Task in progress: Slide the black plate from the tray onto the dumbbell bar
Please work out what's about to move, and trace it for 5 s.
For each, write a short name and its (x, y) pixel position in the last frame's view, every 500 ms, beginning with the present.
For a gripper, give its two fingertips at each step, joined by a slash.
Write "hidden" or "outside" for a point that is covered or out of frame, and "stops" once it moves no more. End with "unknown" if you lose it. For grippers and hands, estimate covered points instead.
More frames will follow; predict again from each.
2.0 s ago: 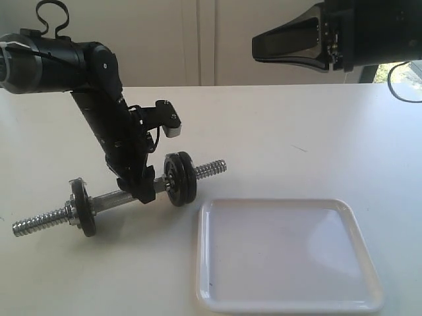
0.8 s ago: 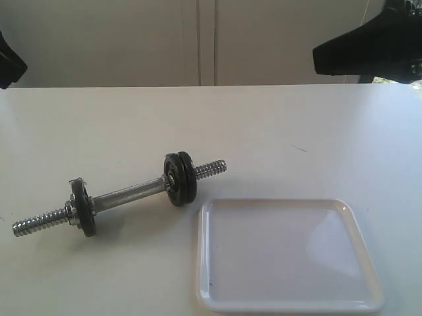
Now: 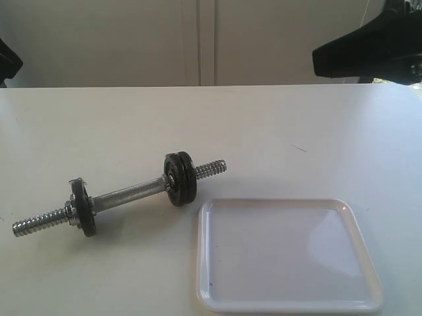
robot's right gripper: (315, 60)/(316, 60) (359, 14)/(359, 14) outside outside outside outside outside outside stops

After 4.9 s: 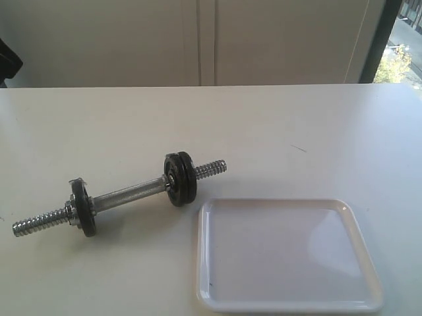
robot's left gripper: (9, 66)/(12, 67) (13, 41)/(17, 42) outside outside outside outside stops

